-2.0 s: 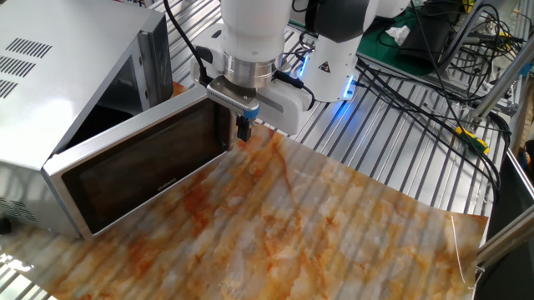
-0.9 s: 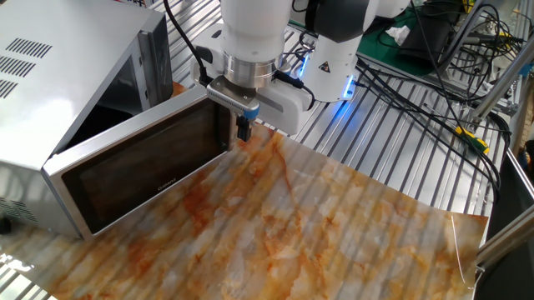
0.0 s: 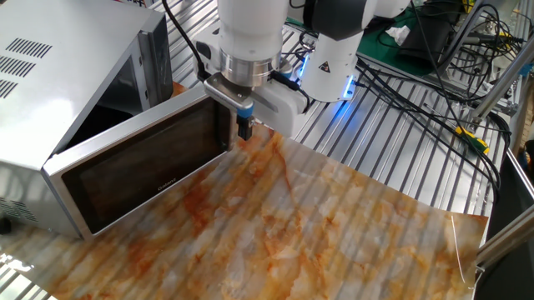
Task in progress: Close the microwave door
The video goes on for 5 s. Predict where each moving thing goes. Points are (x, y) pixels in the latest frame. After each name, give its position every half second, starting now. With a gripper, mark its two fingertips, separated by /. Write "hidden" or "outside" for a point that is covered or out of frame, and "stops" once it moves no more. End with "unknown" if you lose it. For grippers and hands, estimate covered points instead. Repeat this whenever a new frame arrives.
gripper: (245, 137)/(245, 137) (244, 133)/(244, 133) (241, 132)/(241, 132) (241, 133)/(241, 133) (241, 132)/(241, 132) (241, 133)/(241, 133) (243, 130)/(243, 130) (247, 126)/(247, 126) (242, 120)/(242, 120) (236, 107)/(236, 107) (234, 105)/(234, 105)

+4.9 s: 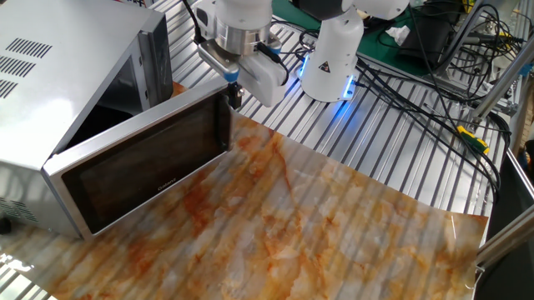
silver microwave door with dark window: (147, 157) (144, 154) (140, 150) (138, 148) (135, 146) (133, 145) (133, 145) (133, 145) (133, 144) (131, 143) (124, 139)
gripper: (235, 106)/(235, 106) (223, 96)/(223, 96) (211, 89)/(211, 89) (200, 86)/(200, 86) (198, 86)/(198, 86) (198, 86)/(198, 86) (198, 86)/(198, 86) (199, 86)/(199, 86) (201, 81)/(201, 81) (200, 80)/(200, 80) (186, 69)/(186, 69)

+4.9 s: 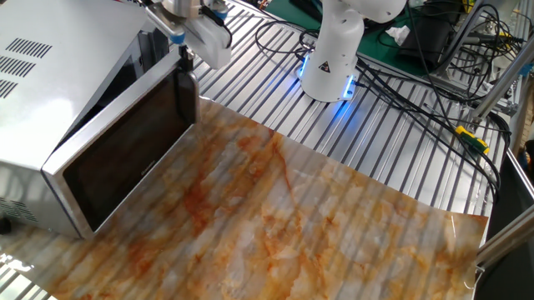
silver microwave door with dark window: (125, 139) (118, 136) (114, 134) (109, 132) stops
gripper: (186, 69)/(186, 69) (175, 63)/(175, 63) (166, 61)/(166, 61) (155, 58)/(155, 58) (153, 57)/(153, 57) (156, 57)/(156, 57) (160, 58)/(160, 58) (180, 72)/(180, 72) (185, 83)/(185, 83) (182, 87)/(182, 87) (182, 87)/(182, 87)

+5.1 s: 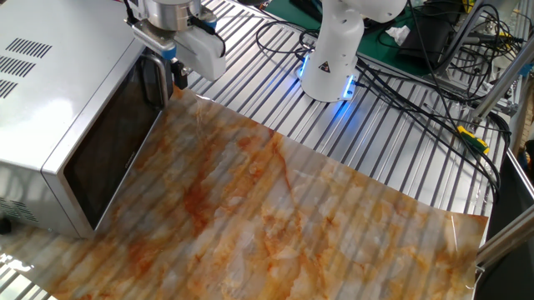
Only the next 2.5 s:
gripper: (182, 87)/(182, 87) (182, 87)/(182, 87) (194, 91)/(194, 91) (223, 99)/(223, 99) (251, 104)/(251, 104) (258, 104)/(258, 104)

